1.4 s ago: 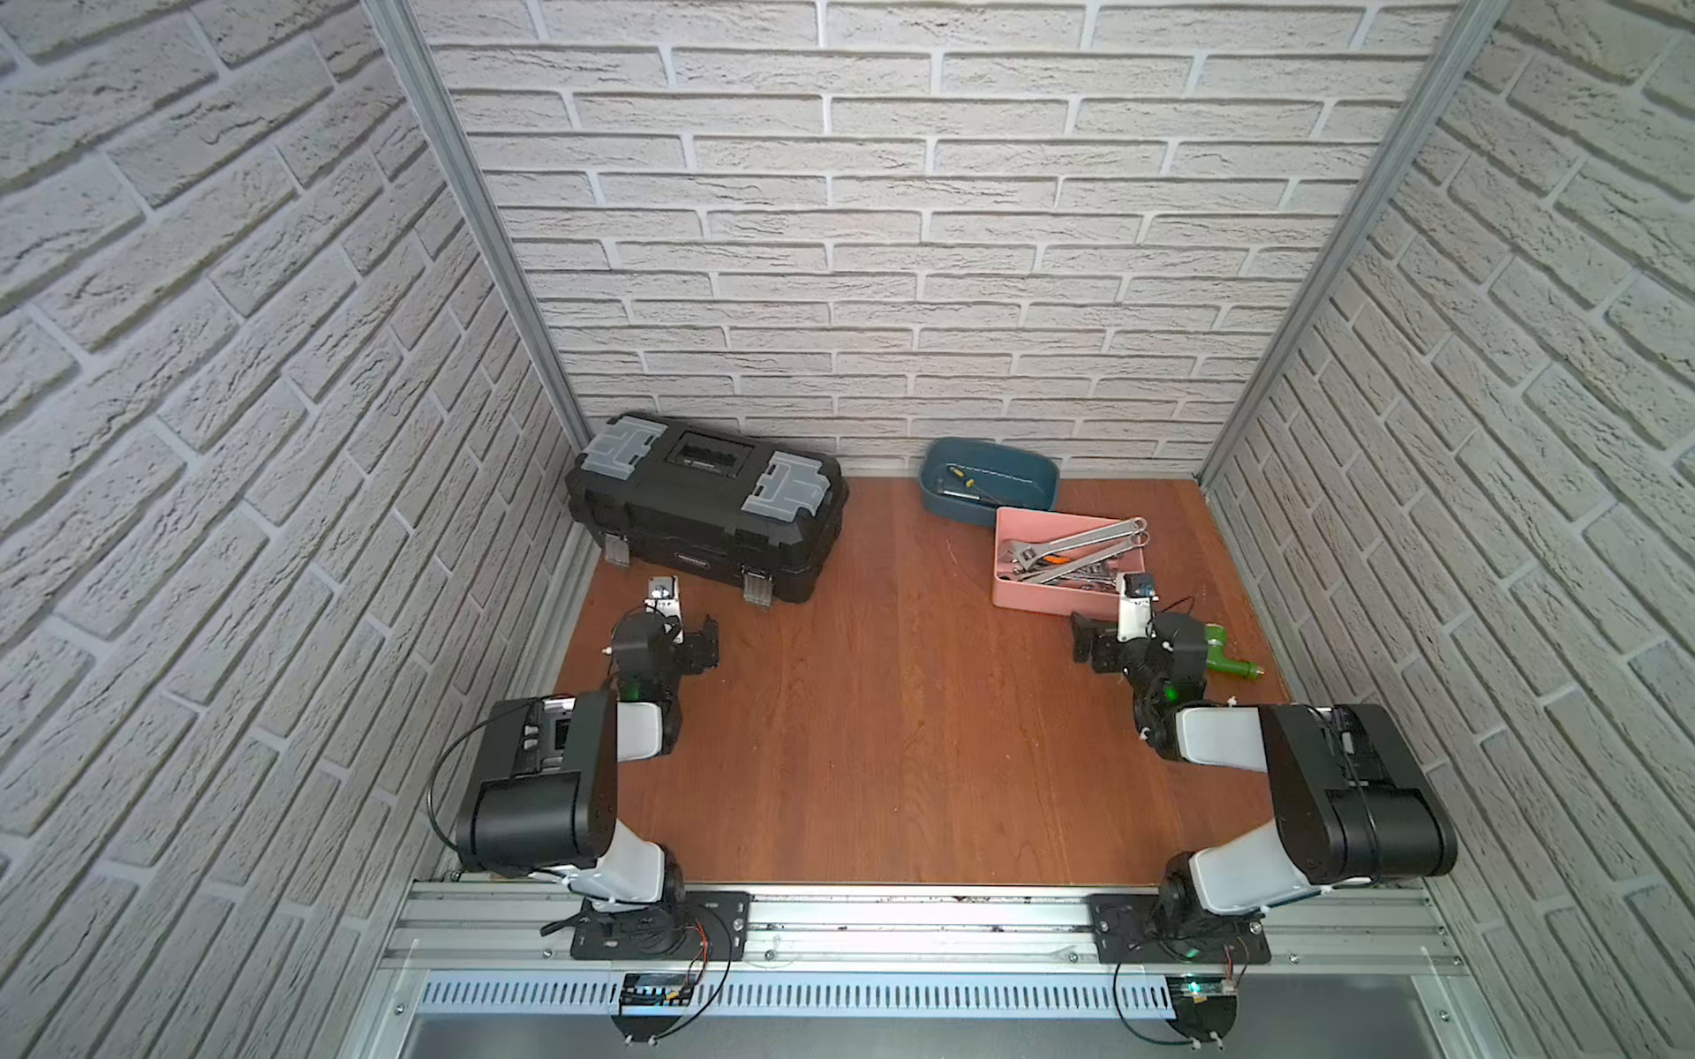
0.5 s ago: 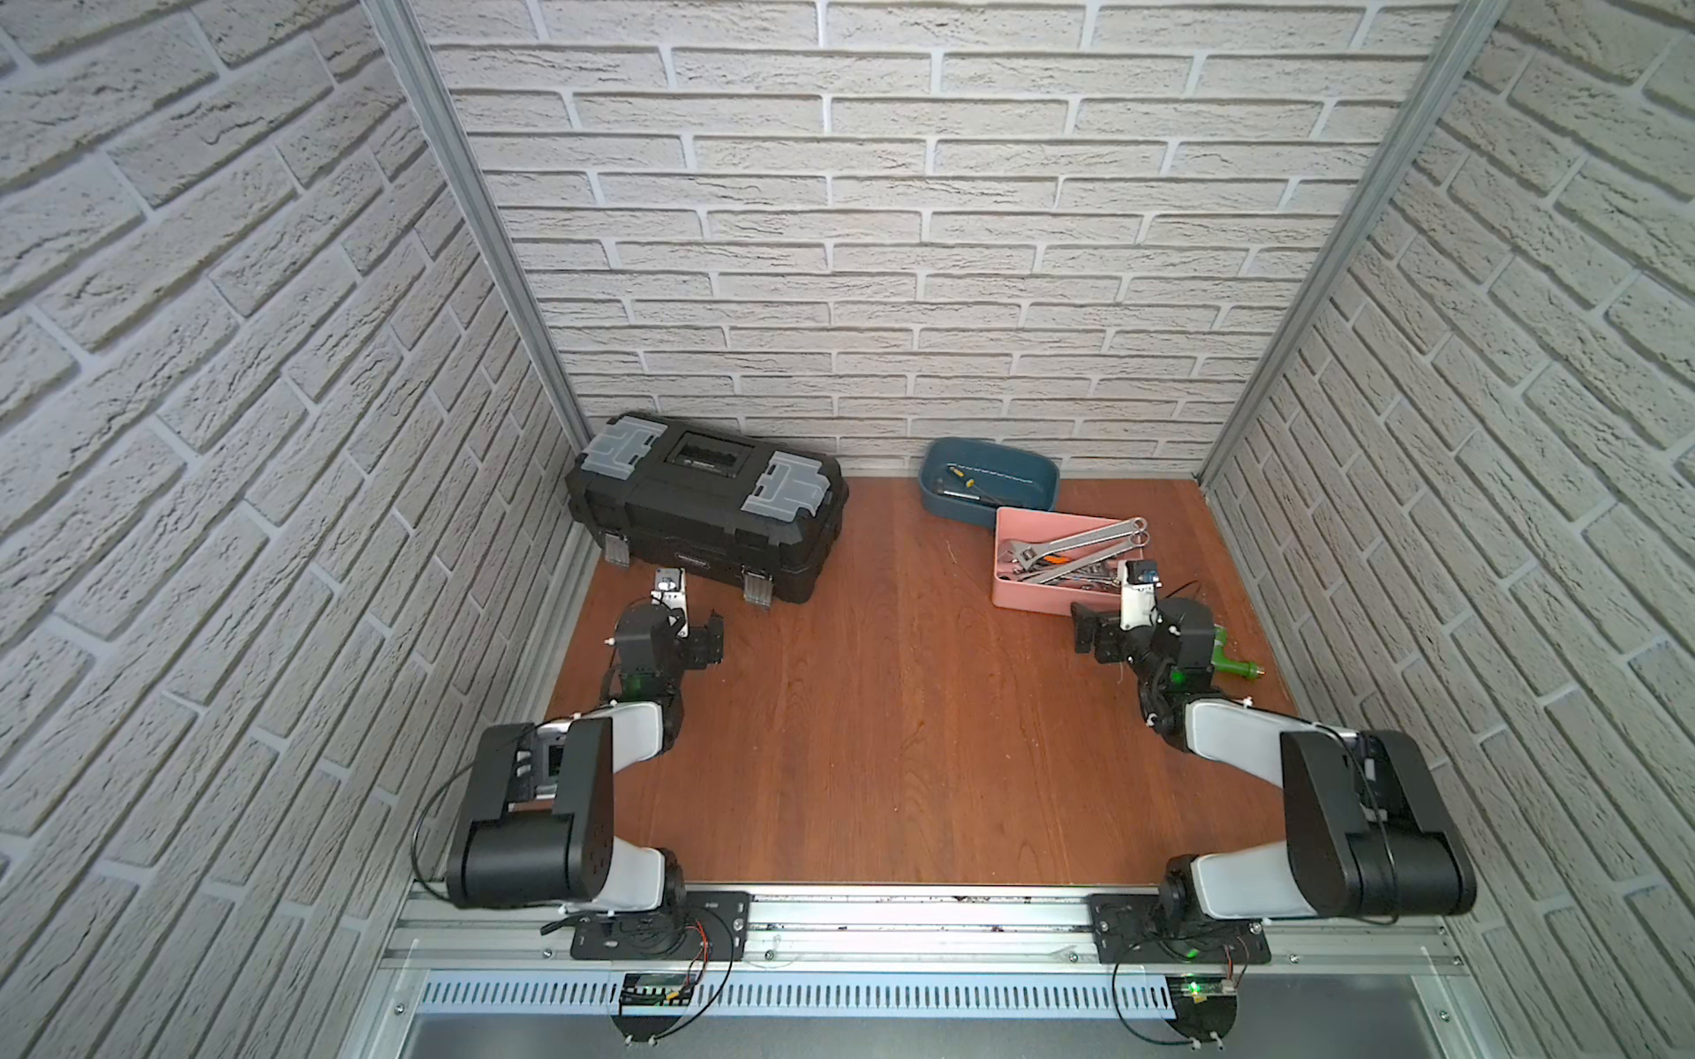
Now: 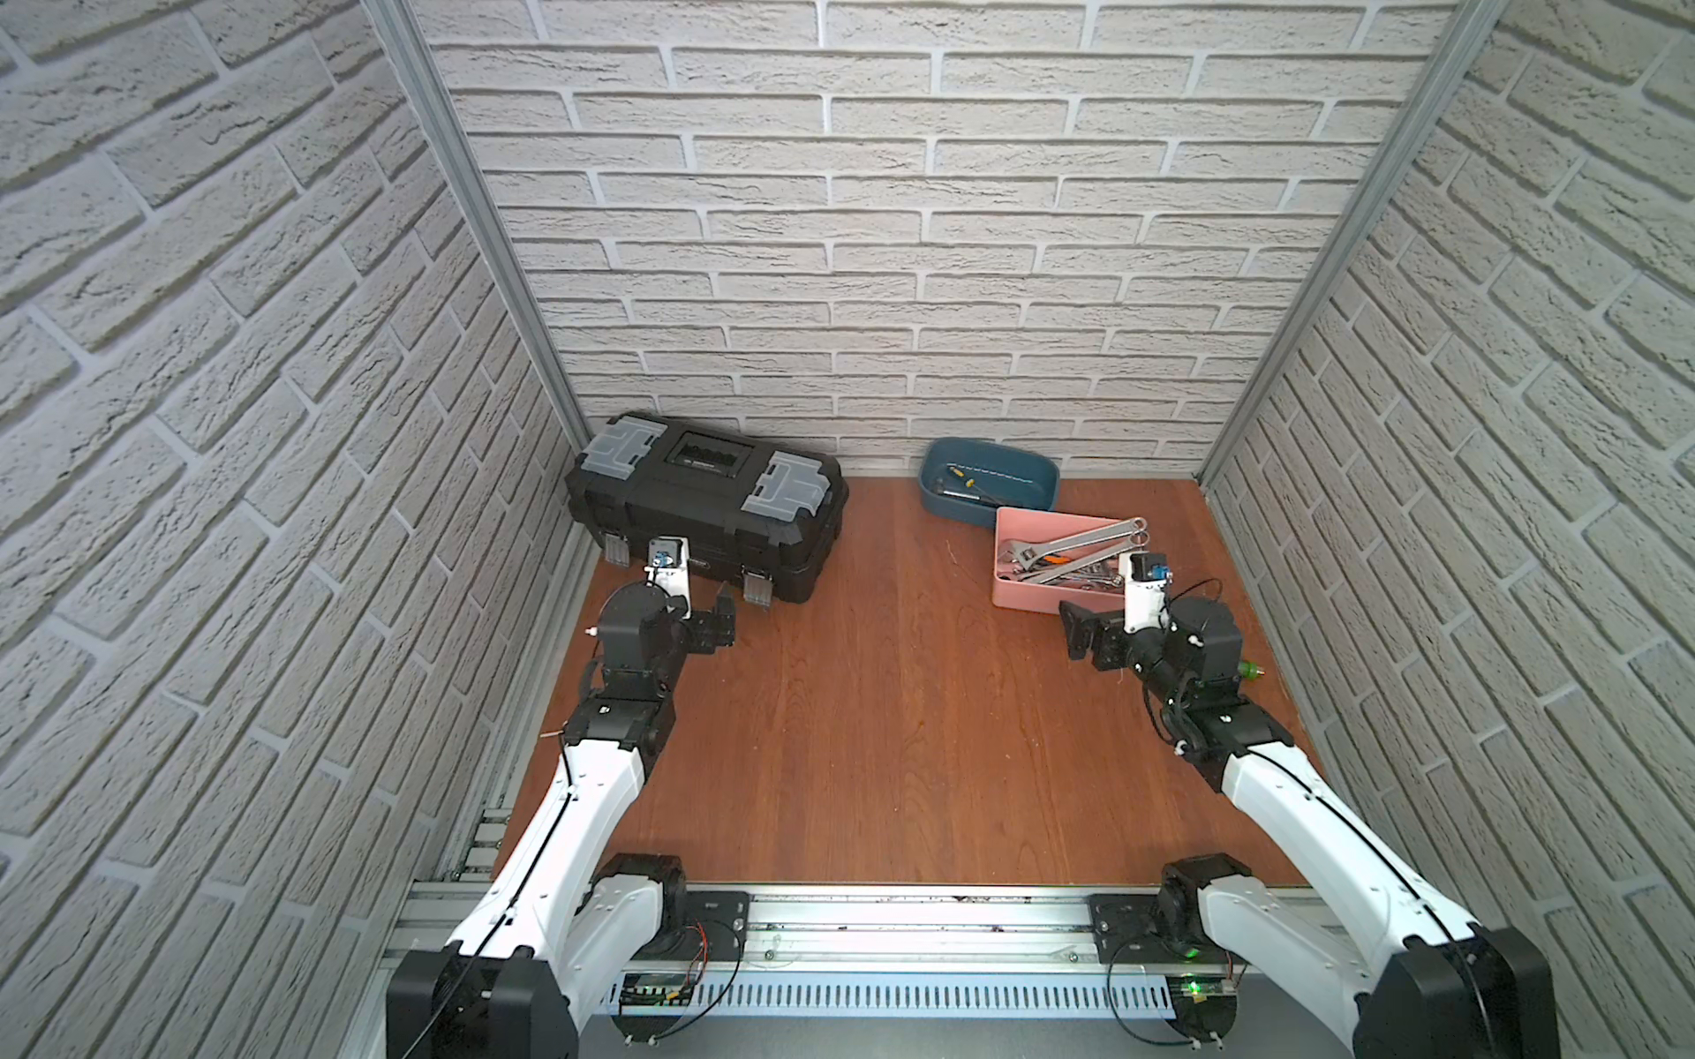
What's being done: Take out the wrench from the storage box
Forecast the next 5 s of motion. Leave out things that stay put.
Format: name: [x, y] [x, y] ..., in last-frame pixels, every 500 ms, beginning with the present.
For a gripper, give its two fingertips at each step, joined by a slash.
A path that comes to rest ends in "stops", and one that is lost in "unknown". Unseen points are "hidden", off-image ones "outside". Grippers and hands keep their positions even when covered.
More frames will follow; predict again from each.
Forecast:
pink storage box: [1067, 564] [1067, 564] [1067, 564] [1067, 564] [1049, 564] [1022, 590] [969, 688] [943, 725] stops
large silver combination wrench: [1078, 559] [1078, 559] [1078, 559] [1078, 559] [1065, 559] [1041, 585] [975, 675] [943, 715] stops
large silver adjustable wrench: [1073, 543] [1073, 543] [1073, 543] [1073, 543] [1046, 540] [1020, 567] [940, 672] [908, 717] stops
medium silver combination wrench: [1062, 564] [1062, 564] [1062, 564] [1062, 564] [1043, 567] [1020, 593] [961, 696] [935, 733] stops
small silver wrench: [1067, 564] [1067, 564] [1067, 564] [1067, 564] [1049, 564] [1022, 590] [964, 691] [938, 725] stops
orange-handled adjustable wrench: [1057, 556] [1057, 556] [1057, 556] [1057, 556] [1038, 559] [1014, 585] [945, 691] [916, 731] stops
robot's left gripper: [657, 583]/[727, 586] [747, 589]/[809, 587] [778, 592]/[838, 589] [782, 587]/[842, 587] [785, 591]/[844, 592] [784, 594]/[843, 595] [781, 602]/[840, 604] [775, 626]/[833, 625] [759, 626]/[817, 621] [767, 638]/[822, 632] [769, 644]/[823, 637]
robot's right gripper: [1060, 605]/[1123, 597] [1085, 610]/[1141, 636] [1073, 580]/[1104, 616] [1065, 572]/[1083, 600] [1074, 585]/[1079, 593] [1065, 611]/[1070, 615] [1019, 686]/[1024, 687] [984, 717]/[996, 718] [959, 703]/[987, 696] [928, 718]/[954, 706] [934, 730]/[954, 720]

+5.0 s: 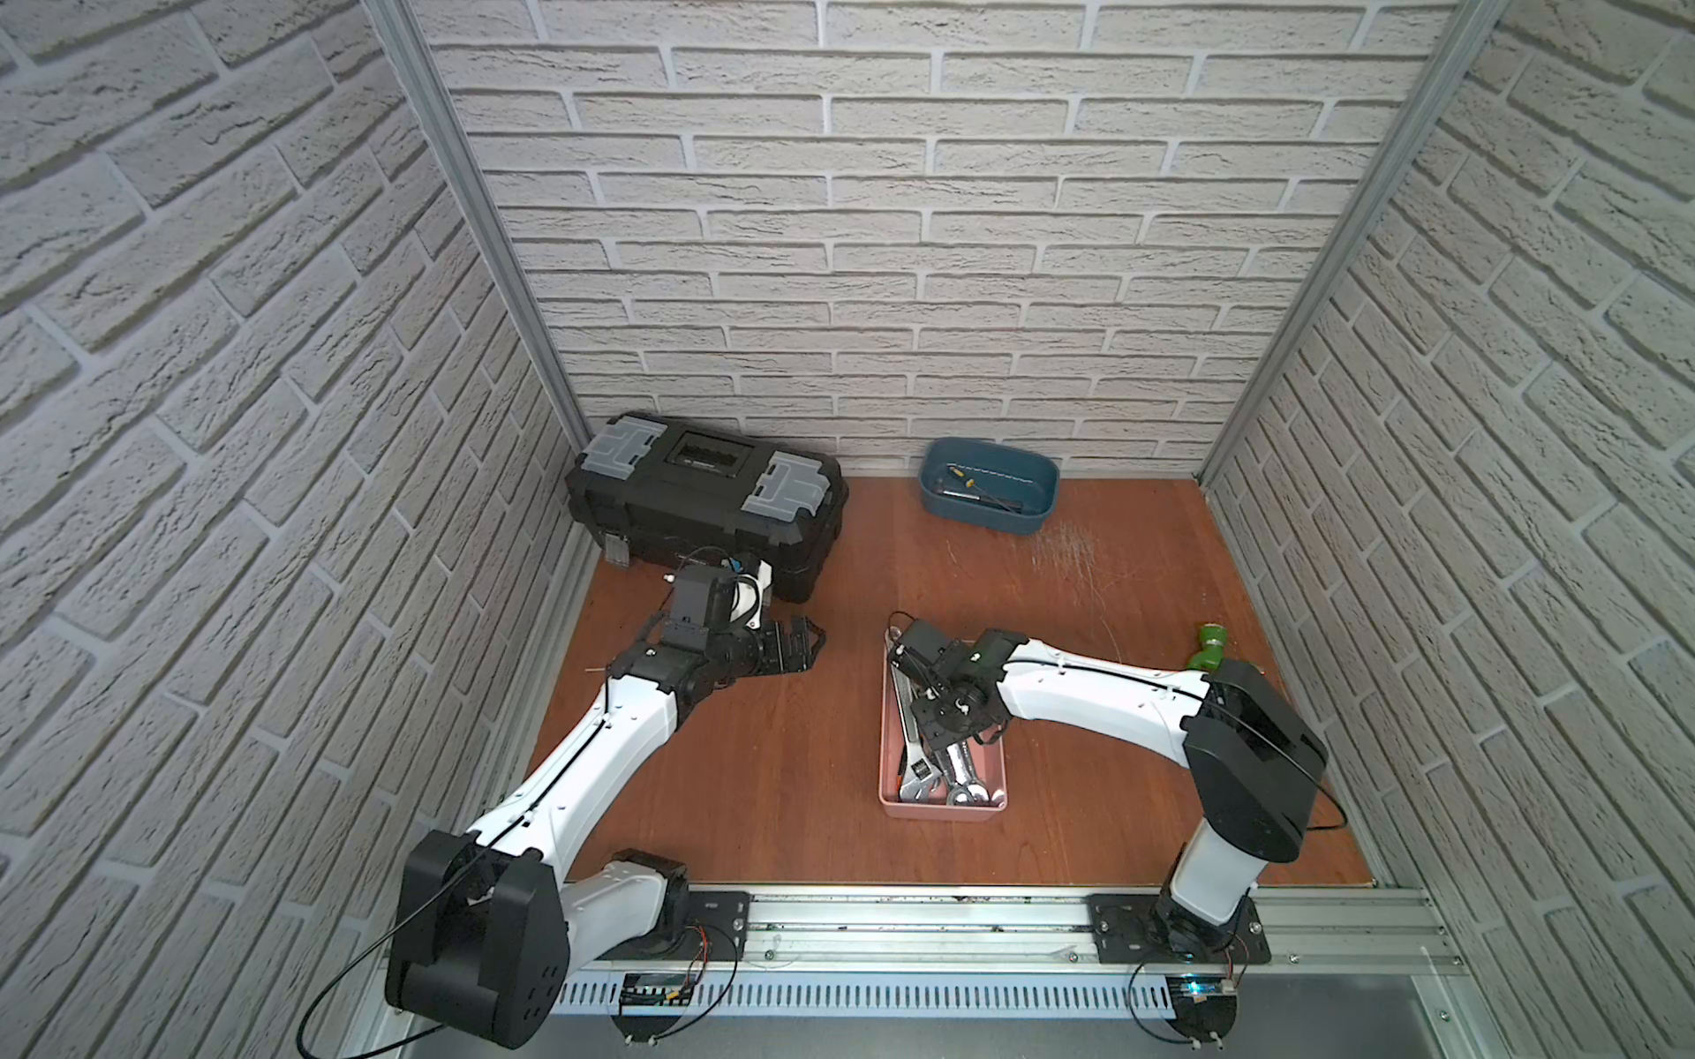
large silver combination wrench: [943, 715] [961, 689] [980, 664] [1029, 665] [1030, 696] stops
robot's right gripper: [934, 730]/[954, 720] [934, 724]/[945, 719] [938, 681]/[951, 677] [1024, 656]/[1038, 654] [1022, 700]/[1034, 699] [1014, 702]/[1027, 702] [1013, 698]/[1033, 698] [956, 671]/[981, 666] [900, 727]/[926, 717] [898, 732]/[914, 727] [915, 719]/[932, 714]

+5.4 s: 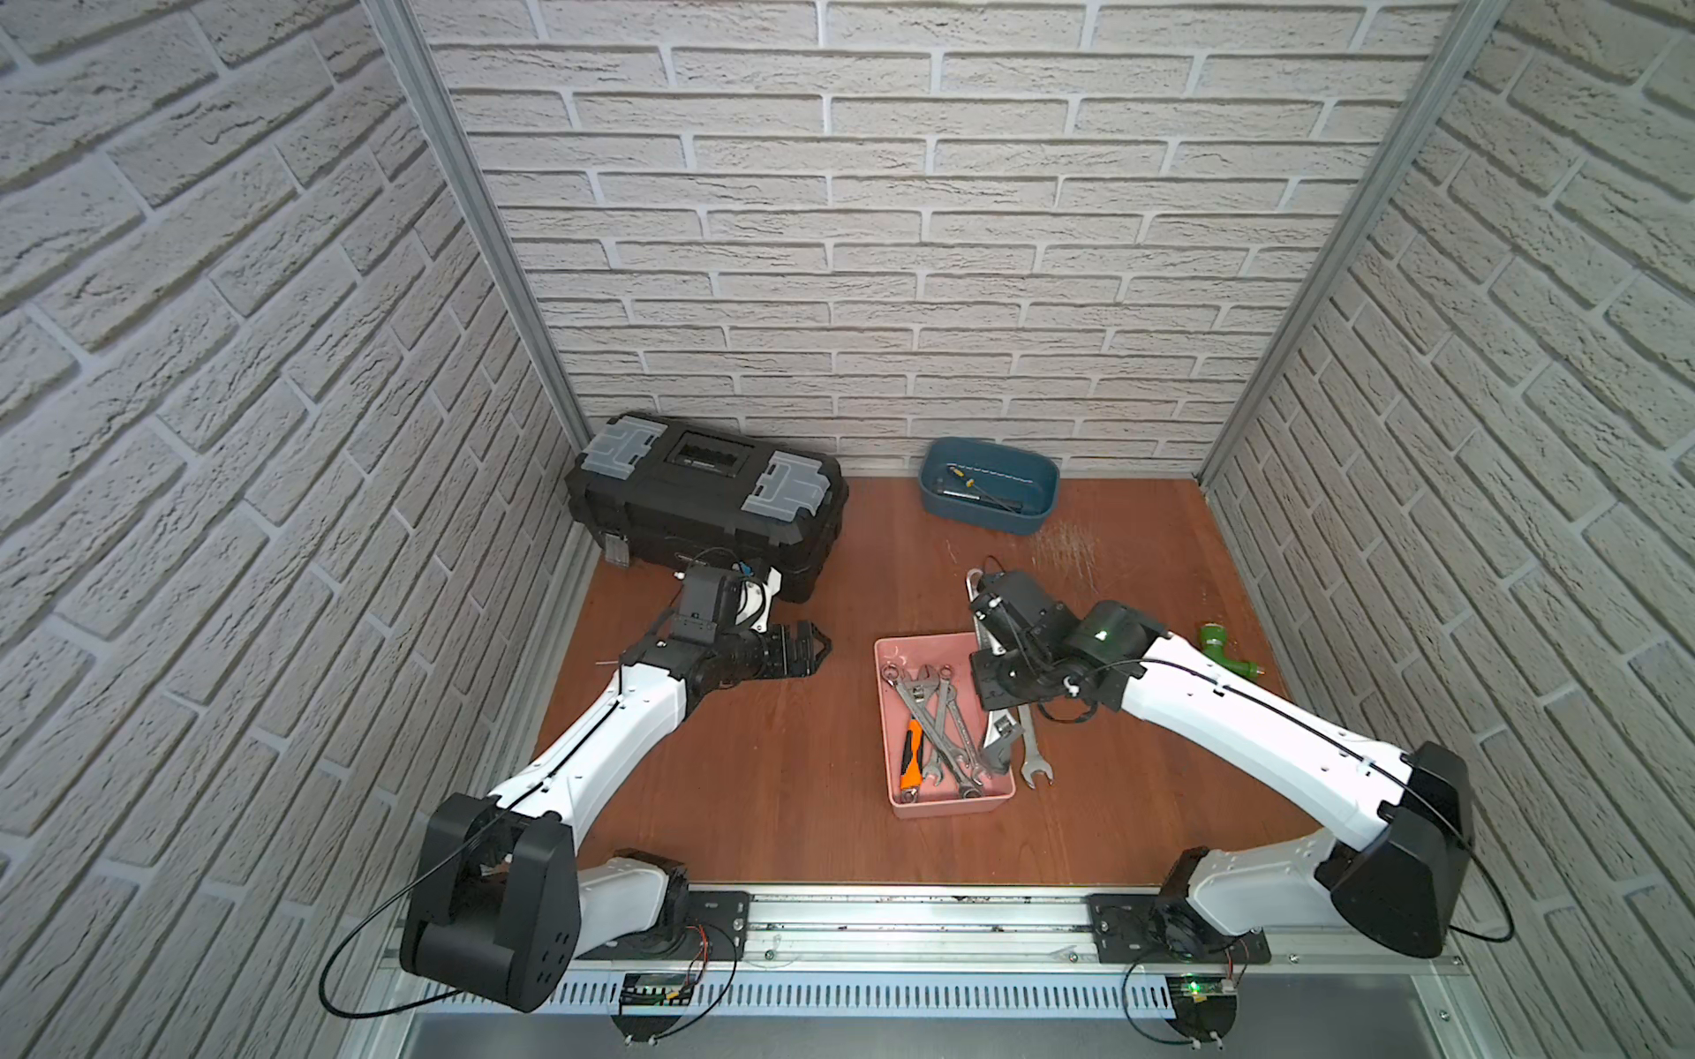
large silver adjustable wrench: [991, 675] [1073, 688] [1066, 697] stops
robot's right gripper: [978, 682]/[996, 678] [1062, 694]/[1079, 692] [1054, 697]/[1070, 696] [1052, 702]/[1072, 701] [1037, 667]/[1061, 666] [934, 715]/[958, 703] [915, 731]/[935, 720] [911, 732]/[927, 723] [916, 728]/[925, 723] [920, 719]/[929, 714] [928, 718]/[938, 713]

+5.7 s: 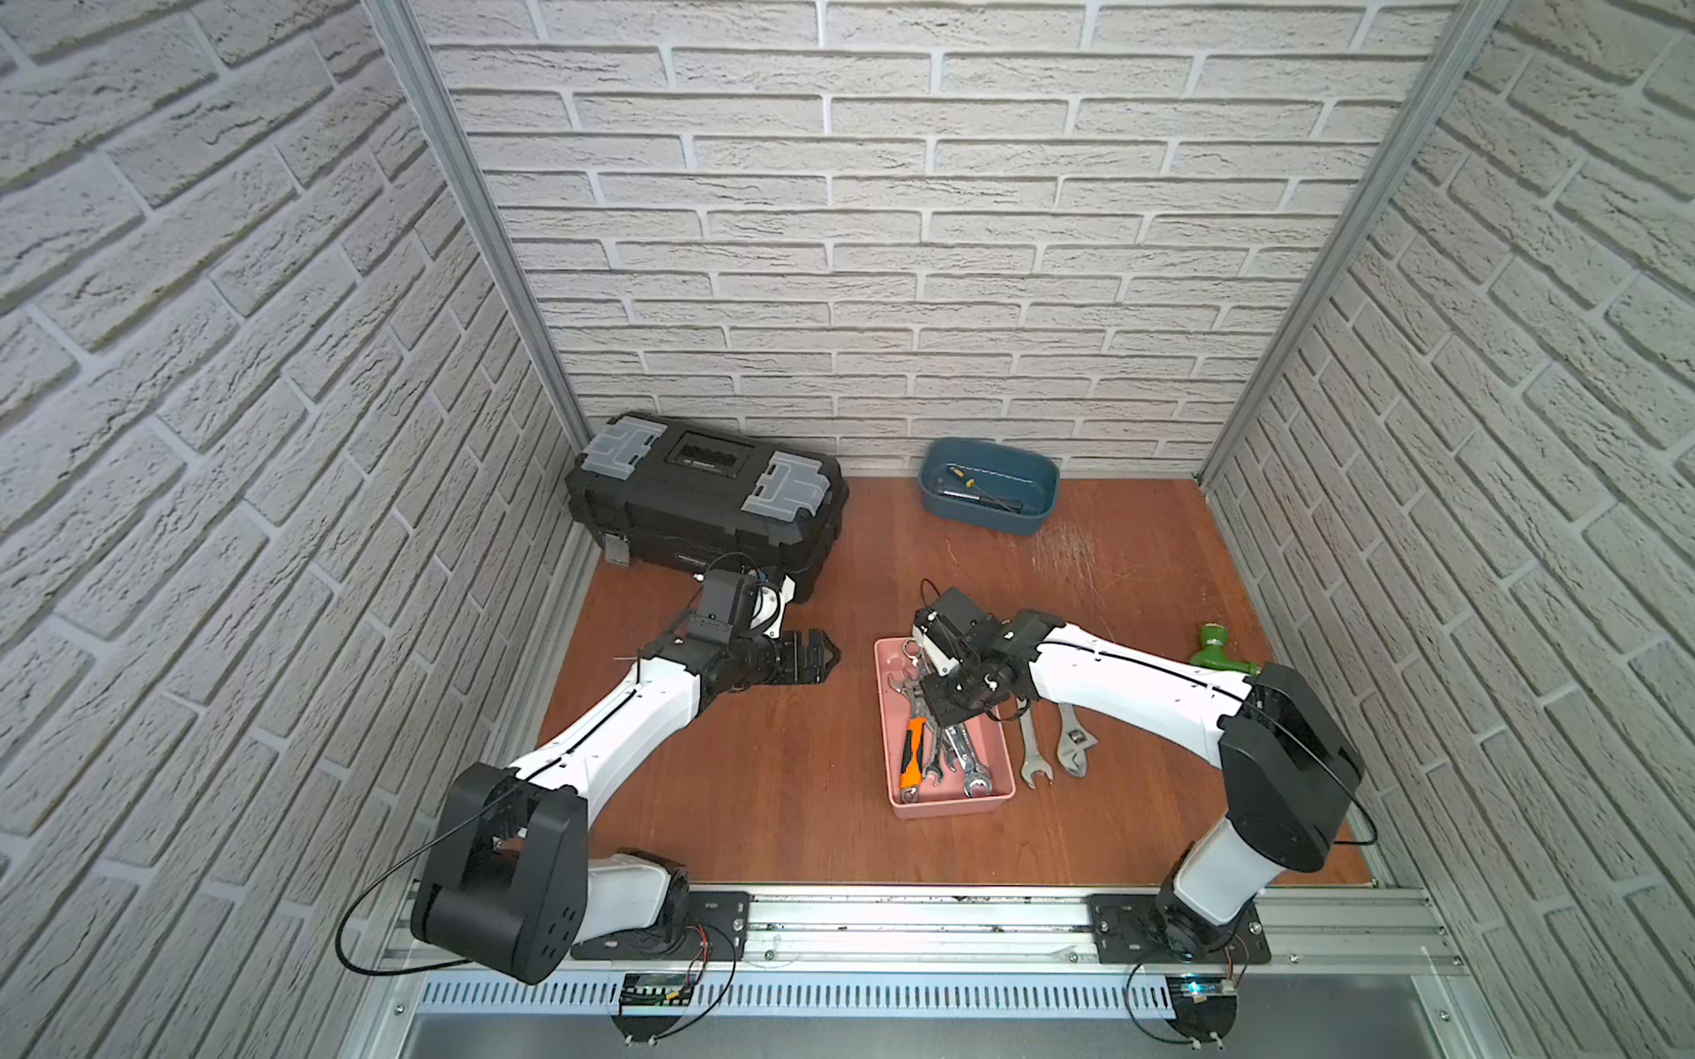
medium silver combination wrench: [945, 717] [964, 687] [1033, 662] [1090, 686] [1106, 697] stops
robot's right gripper: [936, 708]/[945, 704] [936, 656]/[946, 653] [1021, 643]/[1032, 641] [1092, 677]/[1103, 677] [1095, 685]/[1106, 685] [1092, 686]/[1105, 686] [1081, 654]/[1100, 653] [972, 676]/[997, 673] [934, 713]/[957, 714] stops

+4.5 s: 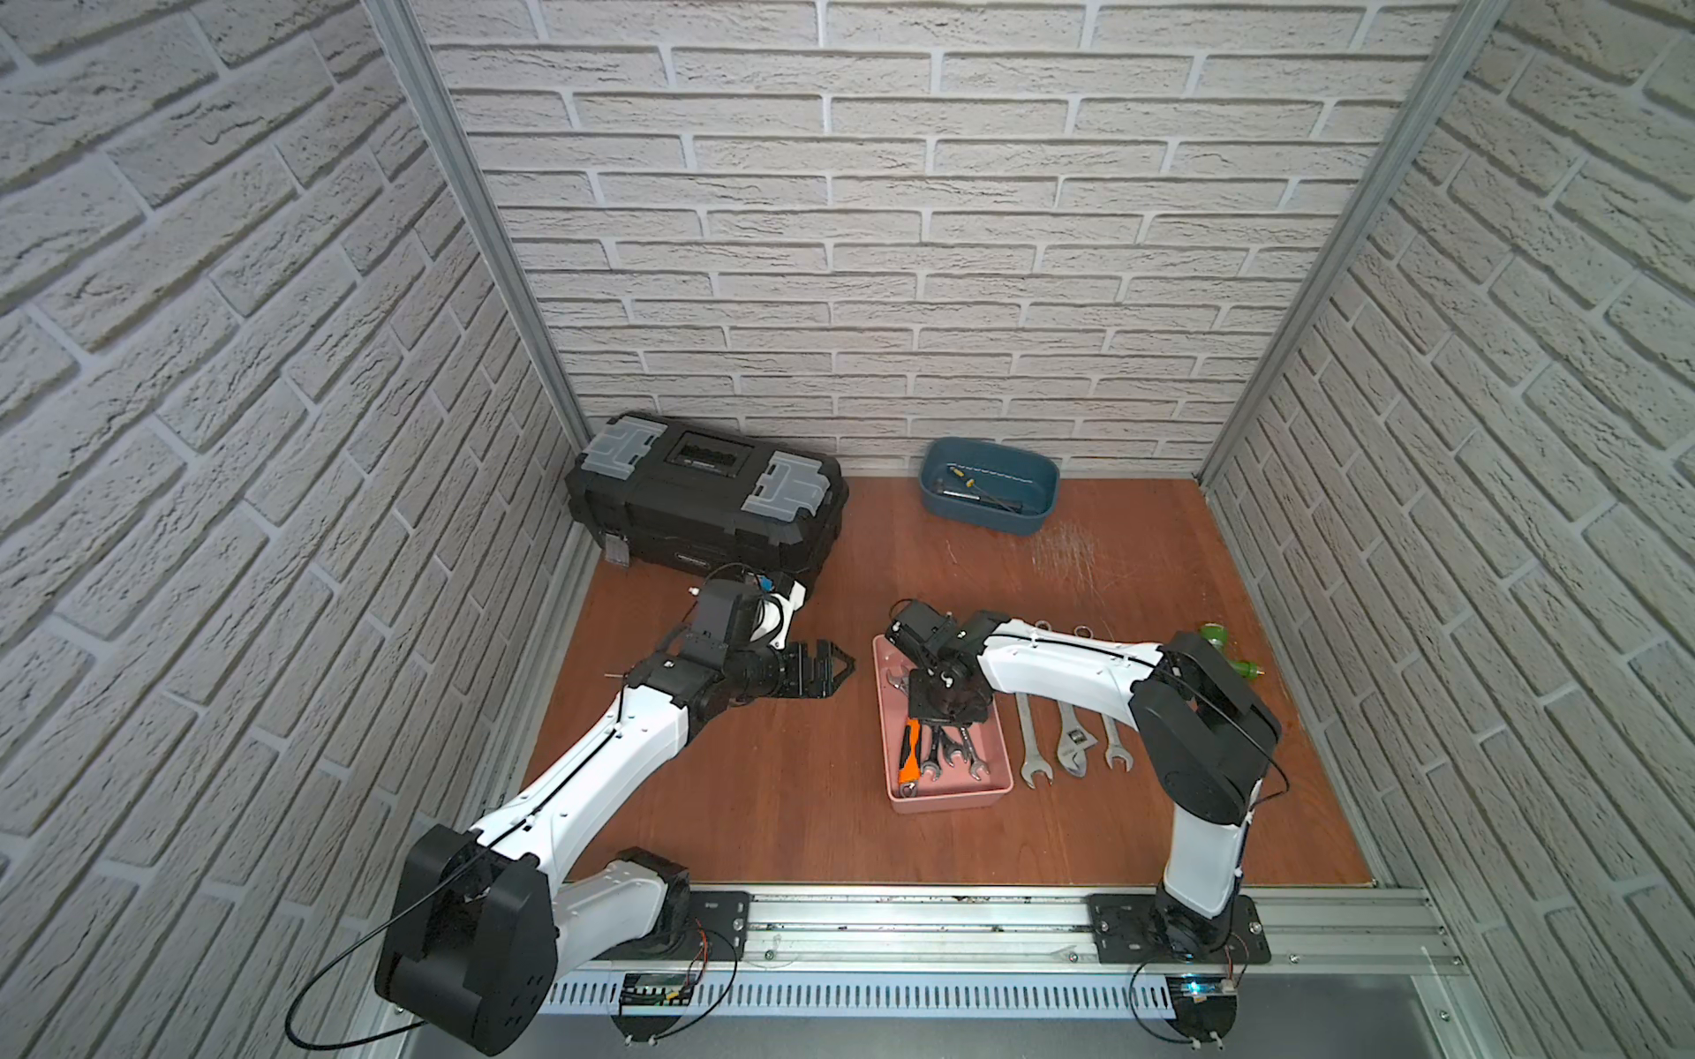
small silver wrench: [938, 720] [938, 717] [940, 712] [940, 710] [937, 696] [973, 682] [1054, 670] [1121, 693] [1141, 702] stops
robot's right gripper: [927, 714]/[945, 716] [927, 710]/[944, 714] [935, 701]/[953, 705] [936, 701]/[948, 704] [934, 702]/[943, 704] [938, 660]/[948, 662] [1044, 657]/[1055, 658] [1122, 689]/[1133, 690] [1137, 695]/[1147, 696] [1126, 690]/[1142, 692] [1098, 651]/[1124, 653]

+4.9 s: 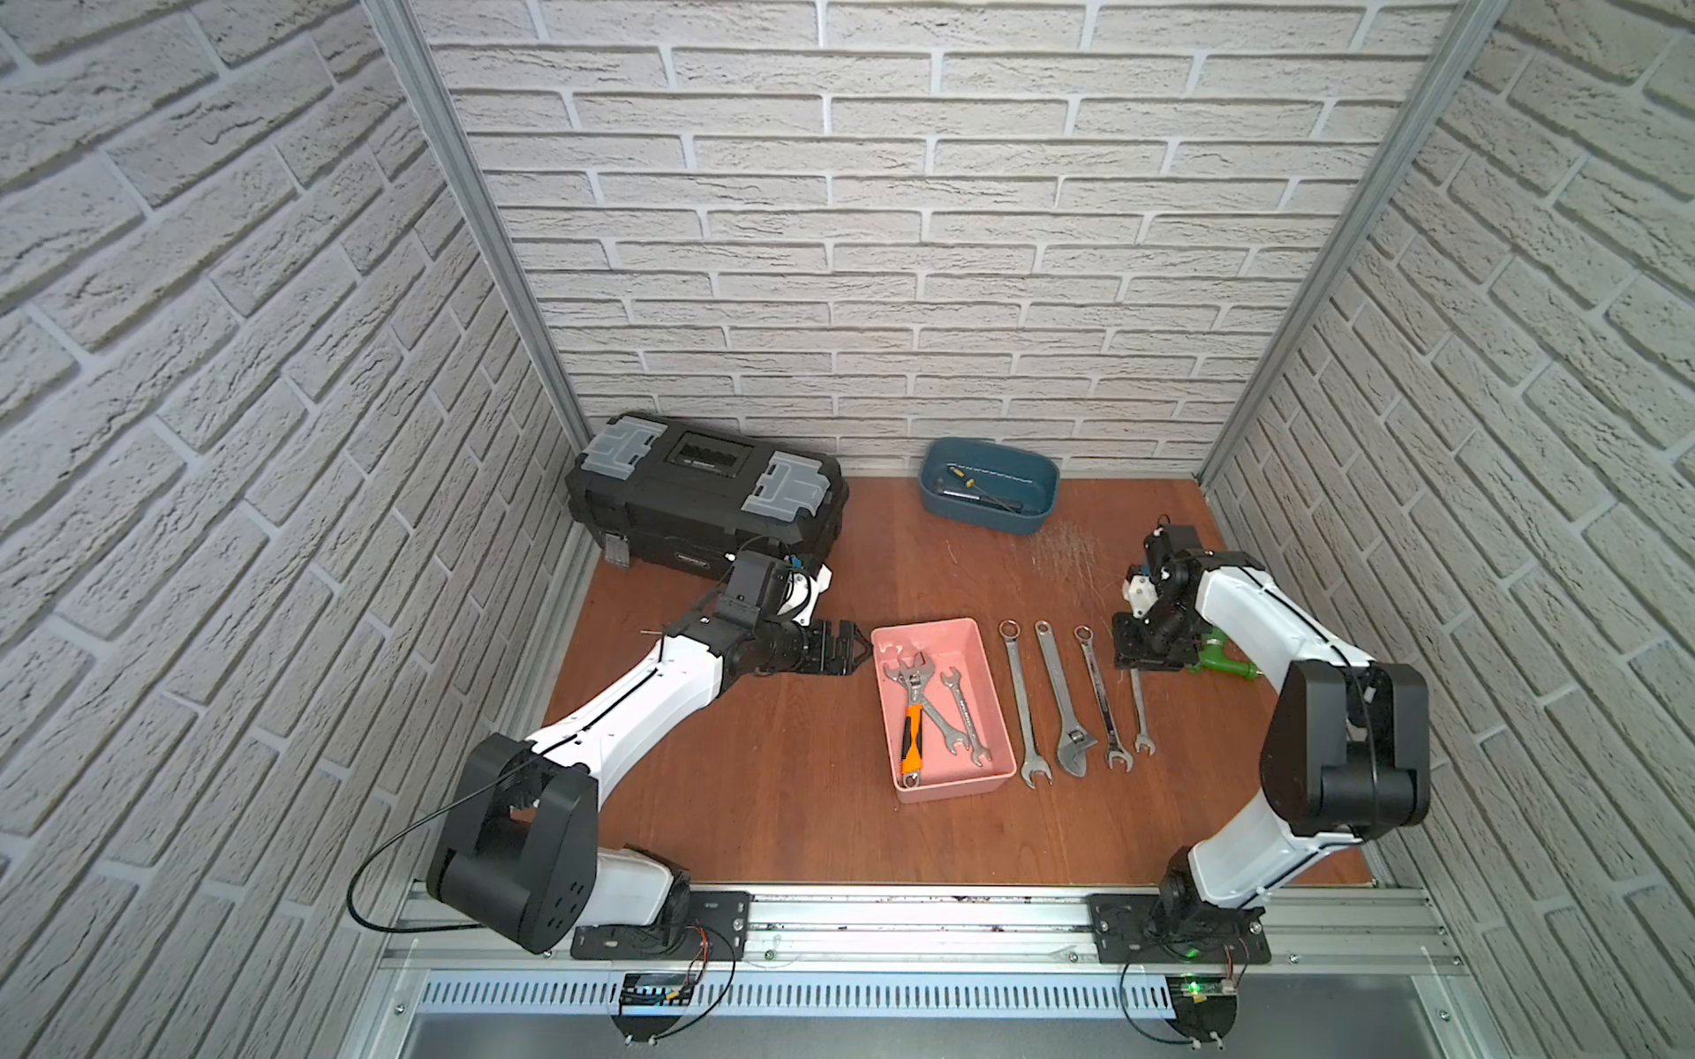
orange-handled adjustable wrench: [914, 717] [914, 717] [914, 717] [914, 717] [911, 719] [907, 720] [906, 716] [910, 677] [860, 659] [820, 686] [826, 704]
robot's left gripper: [821, 651]/[872, 652] [843, 654]/[899, 658] [871, 666]/[933, 671] [901, 681]/[946, 690] [900, 704]/[936, 712] [893, 723]/[919, 730] [898, 724]/[915, 728] [902, 683]/[920, 687] [863, 648]/[882, 652] [800, 688]/[818, 688] [818, 709]/[834, 708]
robot's right gripper: [1115, 665]/[1137, 668] [1044, 674]/[1078, 675] [1013, 701]/[1062, 702] [1016, 697]/[1071, 700] [1026, 691]/[1083, 696] [1026, 691]/[1082, 697] [1022, 691]/[1077, 697] [1020, 686]/[1075, 692] [1018, 681]/[1071, 687] [1012, 678]/[1065, 685] [1009, 670]/[1063, 676]

